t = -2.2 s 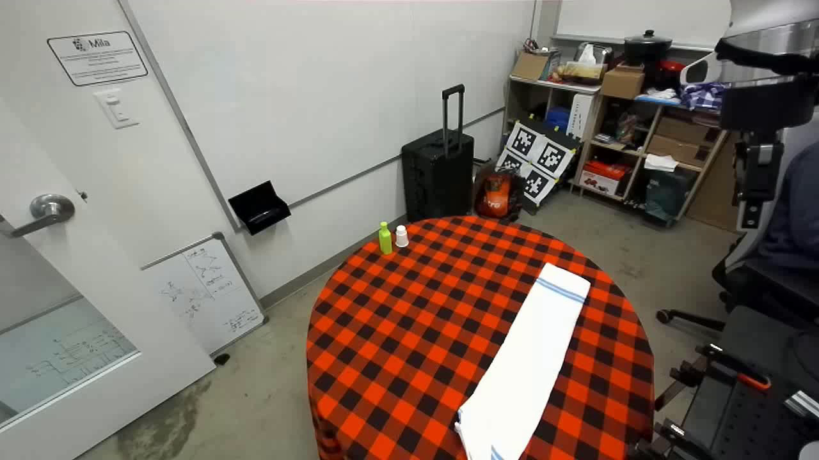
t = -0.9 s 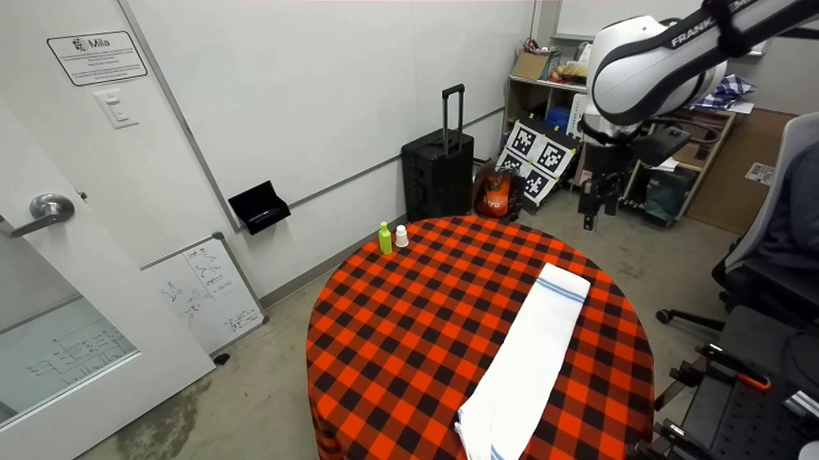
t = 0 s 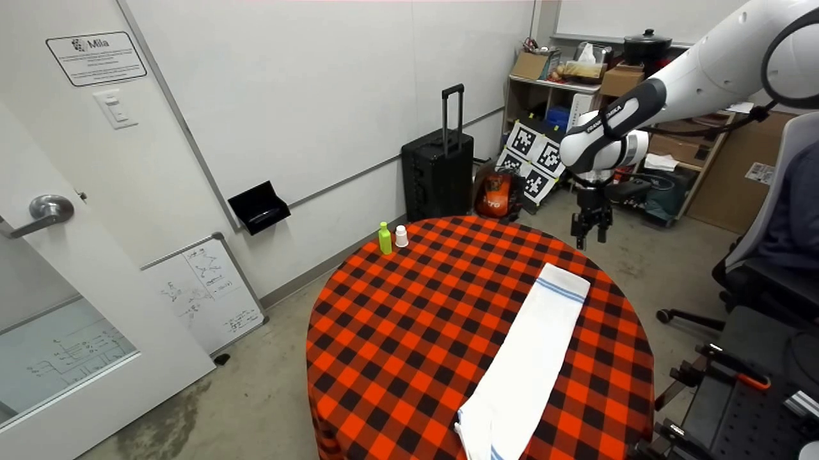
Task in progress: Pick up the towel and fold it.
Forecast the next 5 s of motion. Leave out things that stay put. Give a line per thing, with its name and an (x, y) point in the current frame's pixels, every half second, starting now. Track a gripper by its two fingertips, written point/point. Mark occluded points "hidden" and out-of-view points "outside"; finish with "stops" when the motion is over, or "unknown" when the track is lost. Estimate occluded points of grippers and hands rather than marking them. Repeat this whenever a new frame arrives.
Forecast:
white towel with blue stripes: (526, 365) (526, 365) (526, 365) (526, 365) (526, 365) (526, 365) (527, 362) (531, 328) (539, 260) (552, 199) (557, 186)
gripper: (603, 242)/(584, 251) (588, 258)/(567, 261) (582, 263)/(561, 265) (583, 276)/(563, 279) (581, 280)/(563, 283) (574, 283)/(567, 284) (569, 279)/(568, 279) (560, 232)/(559, 232) (563, 164)/(562, 165) (578, 105)/(577, 105) (583, 89)/(582, 89)

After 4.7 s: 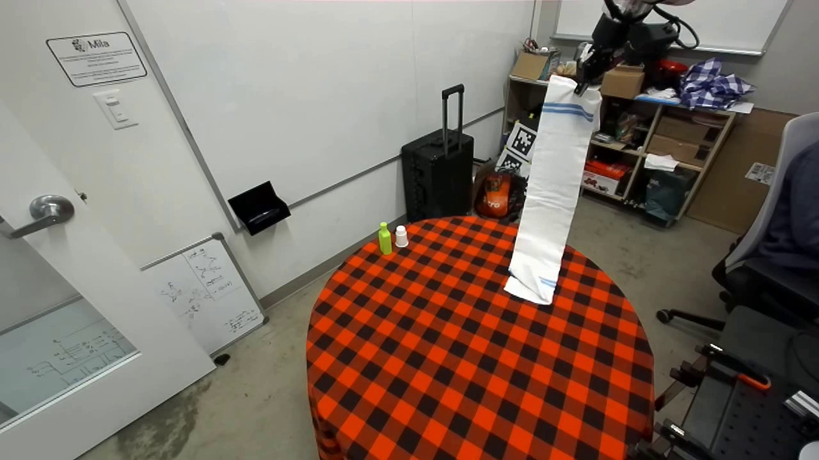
white towel with blue stripes: (554, 189) (558, 186) (561, 192) (546, 219) (540, 246) (536, 253) (532, 257) (530, 260) (533, 262) (535, 271) (535, 279)
gripper: (579, 95)/(578, 95) (587, 90)/(586, 91) (595, 107)/(594, 108) (569, 154)/(569, 154) (554, 200)/(553, 201) (550, 208)/(550, 209) (539, 216)/(539, 217) (534, 213)/(533, 213) (543, 216)/(542, 217) (547, 236)/(546, 237) (548, 256)/(548, 257)

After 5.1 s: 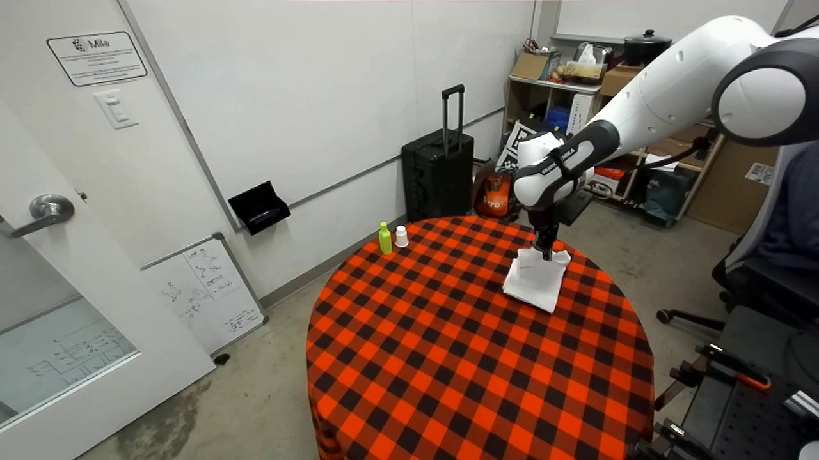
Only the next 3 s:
gripper: (549, 258)/(548, 259) (550, 273)/(549, 274) (537, 279)/(536, 280) (542, 276)/(535, 284) (551, 262)/(536, 277) (570, 234)/(552, 242) (604, 207)/(592, 208)

